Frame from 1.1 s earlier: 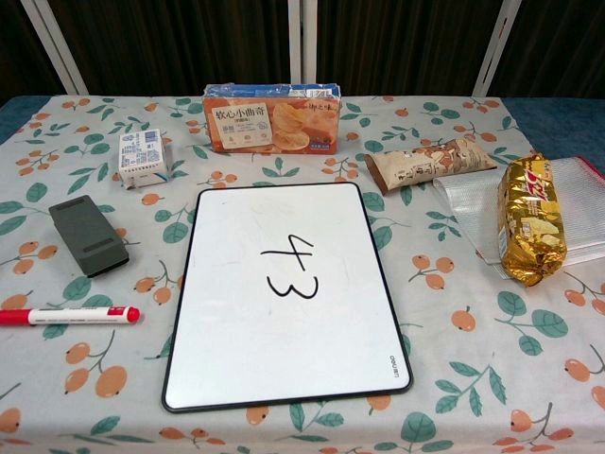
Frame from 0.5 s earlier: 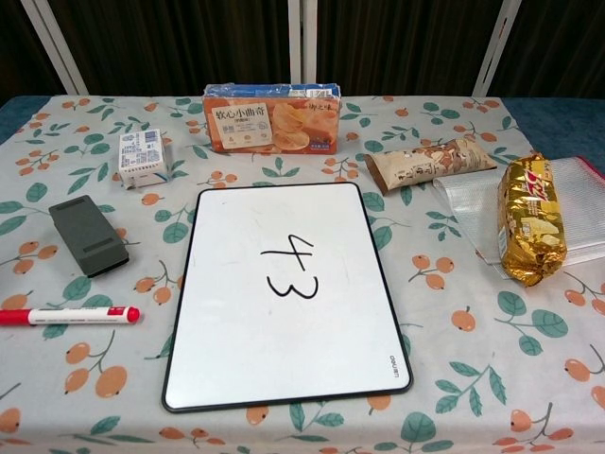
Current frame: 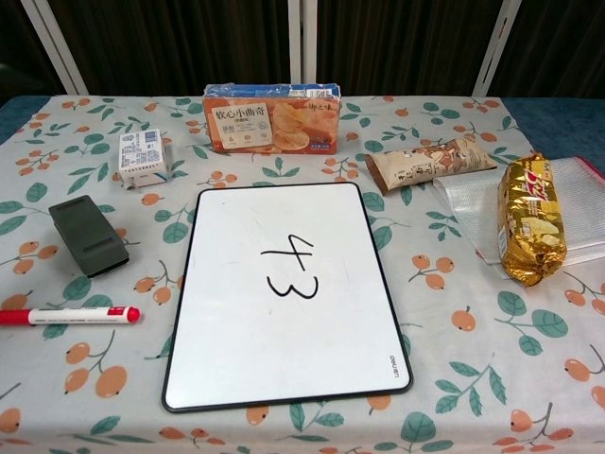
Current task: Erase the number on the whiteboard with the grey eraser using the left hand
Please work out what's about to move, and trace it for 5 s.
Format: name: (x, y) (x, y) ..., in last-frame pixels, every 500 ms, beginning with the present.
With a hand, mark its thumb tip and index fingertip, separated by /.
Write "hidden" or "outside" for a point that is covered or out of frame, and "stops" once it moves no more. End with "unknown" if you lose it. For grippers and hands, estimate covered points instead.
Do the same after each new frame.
grey eraser: (89, 236) (89, 236) (89, 236) (89, 236) (88, 237) (88, 231) (127, 240) (194, 265) (260, 288) (273, 283) (288, 266)
left robot hand: outside (31, 253)/(132, 181) (53, 260)/(137, 209) (62, 256)/(129, 219) (69, 253)/(116, 228) (74, 246)/(113, 220) (112, 256)/(151, 229) (178, 282)/(219, 255) (245, 305)/(287, 278) (261, 299)/(300, 272) (279, 283)/(315, 255)

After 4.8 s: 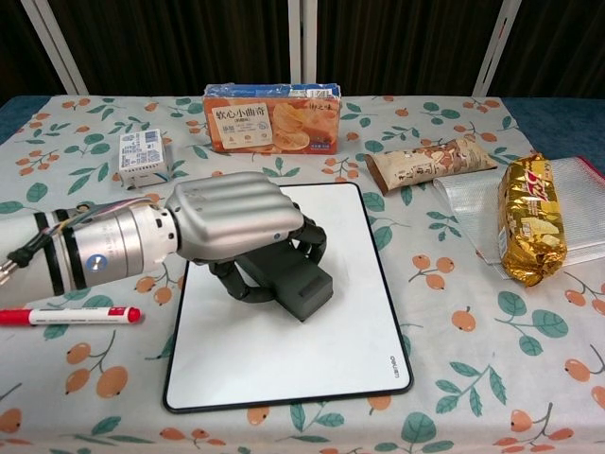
grey eraser: (284, 276) (295, 250) (280, 209) (302, 230) (312, 288) (285, 244) (261, 193) (122, 194) (76, 223) (68, 242) (69, 241)
left robot hand: (274, 294)/(311, 266) (286, 267)/(320, 239) (273, 225)/(301, 200) (293, 246)/(323, 219) (298, 305)/(339, 279) (275, 261)/(309, 234) (251, 211)/(281, 181) (117, 217)/(148, 182) (72, 245)/(104, 211) (45, 256)/(91, 190) (18, 245)/(84, 131)

